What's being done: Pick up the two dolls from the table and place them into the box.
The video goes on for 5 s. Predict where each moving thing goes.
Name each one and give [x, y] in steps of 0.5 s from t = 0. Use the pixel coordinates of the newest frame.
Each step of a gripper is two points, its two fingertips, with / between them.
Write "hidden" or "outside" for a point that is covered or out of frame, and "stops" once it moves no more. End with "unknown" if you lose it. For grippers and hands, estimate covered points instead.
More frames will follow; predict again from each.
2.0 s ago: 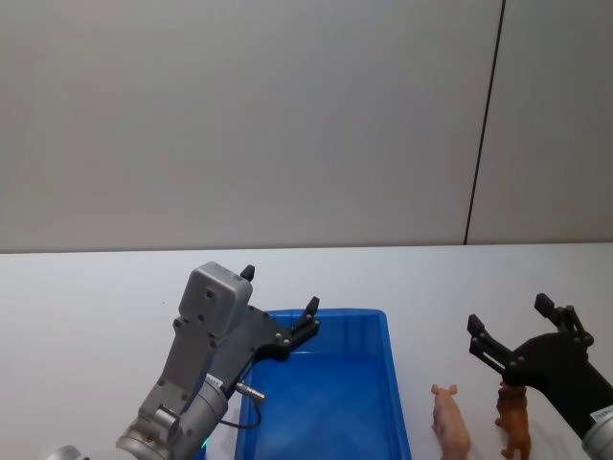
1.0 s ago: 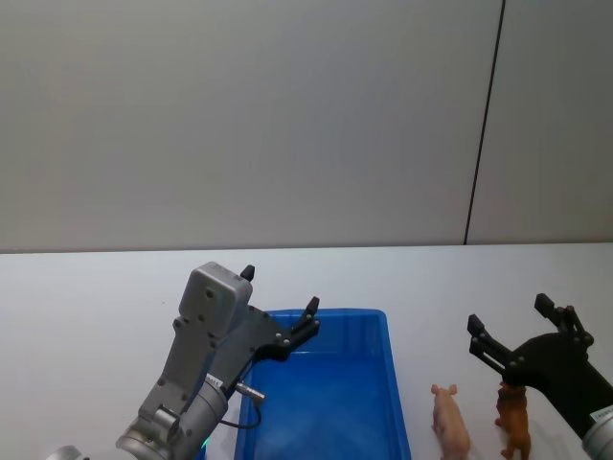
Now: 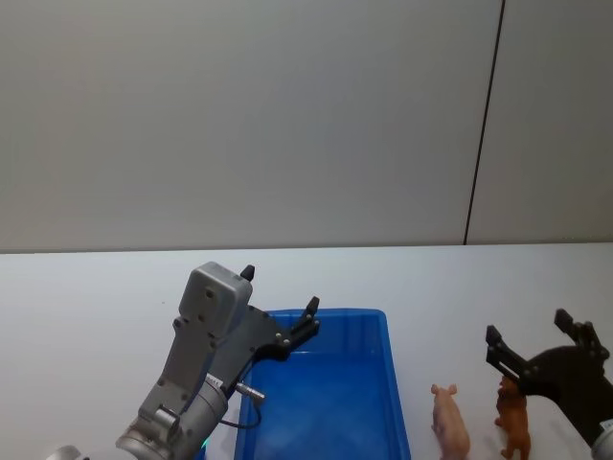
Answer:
brown toy lion: [513, 421] [513, 421] [513, 421] [512, 417] [511, 413] [511, 409] [476, 377] [441, 344] [375, 356] [309, 397] [288, 402]
robot's right gripper: [490, 332]/[555, 316] [500, 365]/[565, 353] [490, 393]/[554, 383] [482, 412]/[544, 404] [494, 423]/[531, 420] [501, 417]/[522, 416] [482, 380]/[503, 377] [437, 353]/[457, 346] [377, 346]/[394, 337] [317, 359]/[354, 334] [329, 360]/[381, 331]

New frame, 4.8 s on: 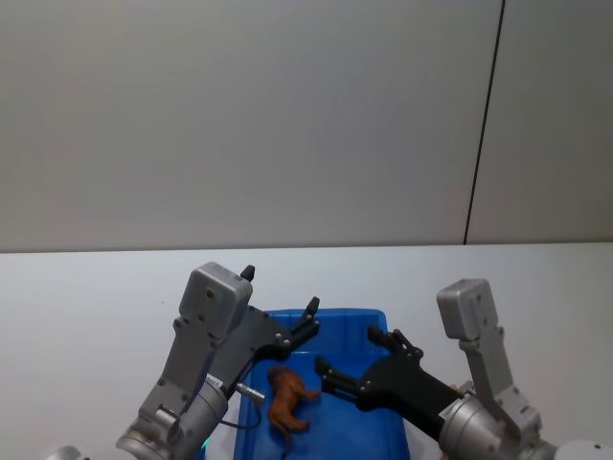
pink toy pig: [450, 425] [450, 425] [450, 425] [450, 425] [450, 425] [449, 424] [448, 413] [433, 394] [390, 386] [353, 384] [341, 404]
robot's right gripper: [318, 362]/[367, 332] [359, 358]/[415, 332] [412, 376]/[473, 355] [434, 405]/[496, 388] [421, 420]/[480, 402] [414, 431]/[459, 417] [432, 429]/[454, 422] [430, 391]/[453, 383] [390, 358]/[413, 348] [334, 361]/[364, 345] [325, 363]/[380, 335]

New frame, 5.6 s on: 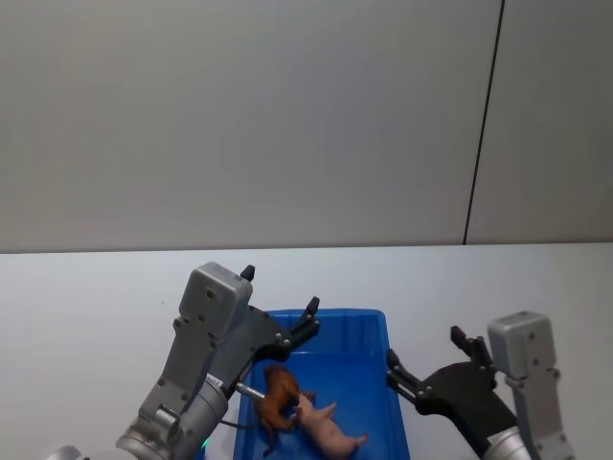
round blue toy: [184, 448] [184, 448] [184, 448] [184, 448] [184, 448] [184, 448] [184, 448] [177, 448] [181, 443] [195, 393] [231, 346]
robot's left gripper: [249, 270]/[310, 300] [247, 270]/[309, 301] [218, 279]/[281, 306] [176, 316]/[240, 339] [155, 357]/[218, 377] [148, 389]/[209, 407] [156, 408]/[203, 421] [165, 419]/[184, 424] [171, 412]/[184, 416] [185, 363]/[196, 366] [220, 315]/[230, 319]
robot's right gripper: [391, 355]/[452, 332] [417, 356]/[480, 336] [424, 356]/[489, 336] stops

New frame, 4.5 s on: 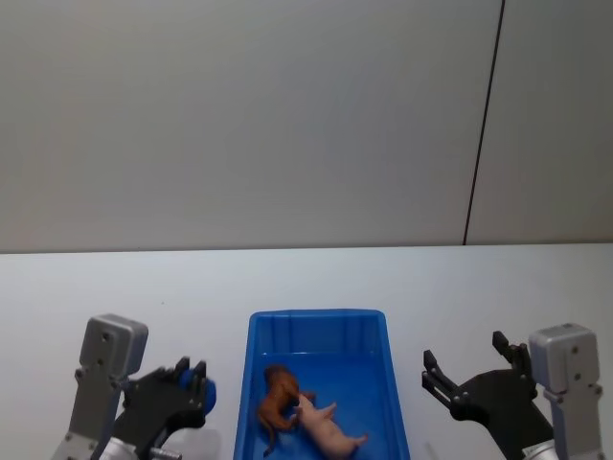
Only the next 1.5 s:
round blue toy: [195, 393] [231, 346] [276, 375] [316, 451]
robot's left gripper: [185, 363]/[196, 366] [220, 315]/[230, 319] [269, 292]/[295, 308] [301, 281]/[349, 320]

